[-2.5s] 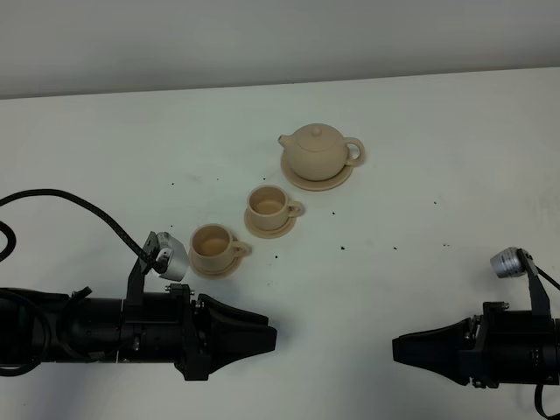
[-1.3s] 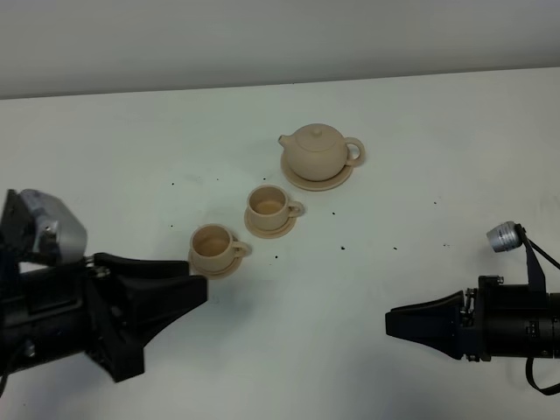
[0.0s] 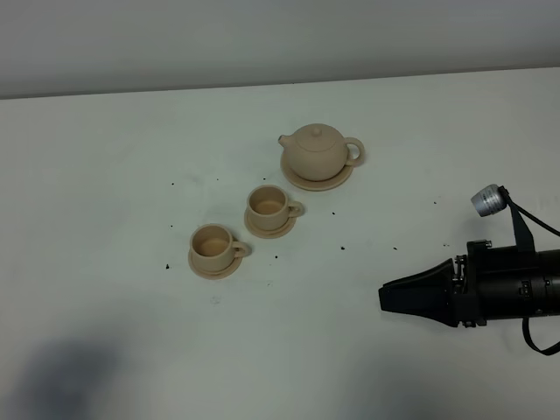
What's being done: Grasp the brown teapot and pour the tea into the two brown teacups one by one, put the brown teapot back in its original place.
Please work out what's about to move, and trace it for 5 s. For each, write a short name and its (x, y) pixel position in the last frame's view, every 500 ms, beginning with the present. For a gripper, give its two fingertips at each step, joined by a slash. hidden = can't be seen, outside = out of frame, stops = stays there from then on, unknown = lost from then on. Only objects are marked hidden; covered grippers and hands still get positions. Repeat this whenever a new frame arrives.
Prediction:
right gripper: (380, 300)/(384, 292) (378, 280)/(382, 272) (377, 264)/(382, 256) (359, 208)/(363, 199) (351, 168)/(354, 159) (358, 151)/(359, 145) (358, 146)/(358, 139) (355, 148)/(355, 138) (354, 151)/(354, 138) (355, 153)/(355, 140) (356, 156)/(356, 142)

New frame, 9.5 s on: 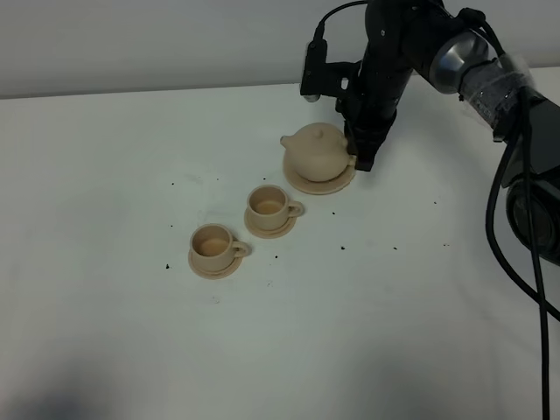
brown teapot: (319, 152) (318, 149) (317, 125) (335, 123) (326, 167) (326, 197) (331, 202) (335, 197) (336, 192) (324, 185) (323, 190)
right gripper: (354, 156)/(353, 147) (351, 155)/(353, 149) (350, 136)/(352, 129) (372, 136)/(373, 130) (364, 176)/(365, 170) (366, 204)/(367, 197) (370, 207)/(371, 200) (372, 200)/(373, 193) (372, 194)/(373, 187) (360, 186)/(361, 179) (359, 186)/(359, 179)

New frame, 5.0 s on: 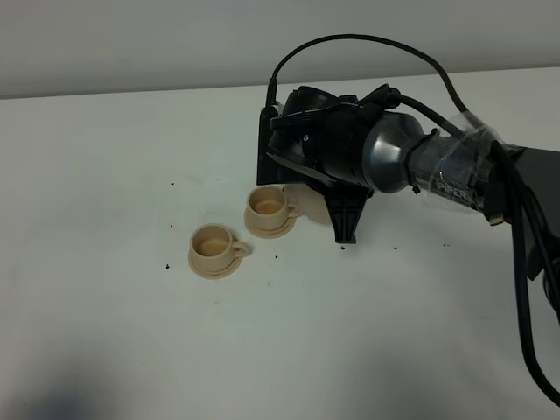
brown teapot: (323, 190) (325, 189) (317, 187) (316, 182) (309, 179) (310, 178) (310, 176) (310, 174) hidden hidden hidden
right gripper: (359, 186)/(359, 179) (360, 185)/(360, 178) (352, 180)/(351, 173) (351, 175)/(351, 168) (345, 171)/(344, 164) (345, 168)/(344, 161) (345, 164)/(343, 158) (345, 161)/(342, 155) (340, 157)/(338, 151) stops

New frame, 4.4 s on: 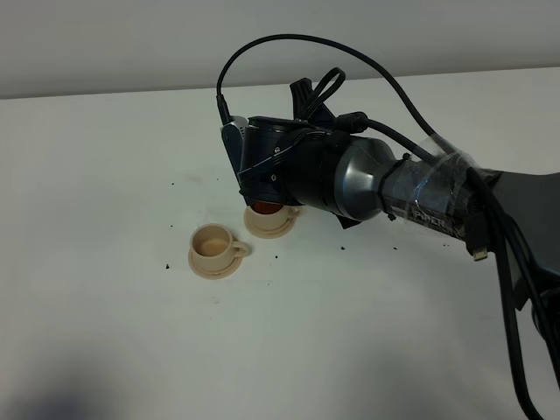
brown teapot: hidden hidden hidden hidden hidden hidden (272, 199) (245, 217) (254, 222) hidden hidden
right gripper: (339, 157)/(337, 150) (339, 160)/(336, 154) (338, 164)/(335, 157) (337, 167)/(334, 161) (335, 167)/(333, 160) (328, 180)/(328, 173) (311, 198)/(312, 191) (285, 210)/(284, 203) (291, 214)/(291, 207) stops

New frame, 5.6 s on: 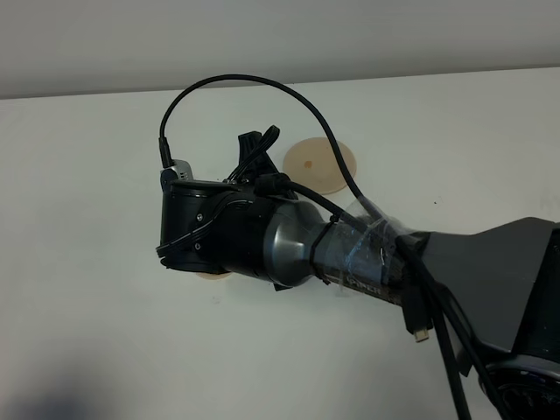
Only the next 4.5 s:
brown teapot: hidden (259, 222) (255, 221) (253, 218) stops
right gripper: (290, 210)/(287, 204) (290, 206)/(286, 201) (286, 202)/(281, 196) (283, 195)/(278, 190) (281, 193)/(277, 189) (278, 191)/(274, 187) stops

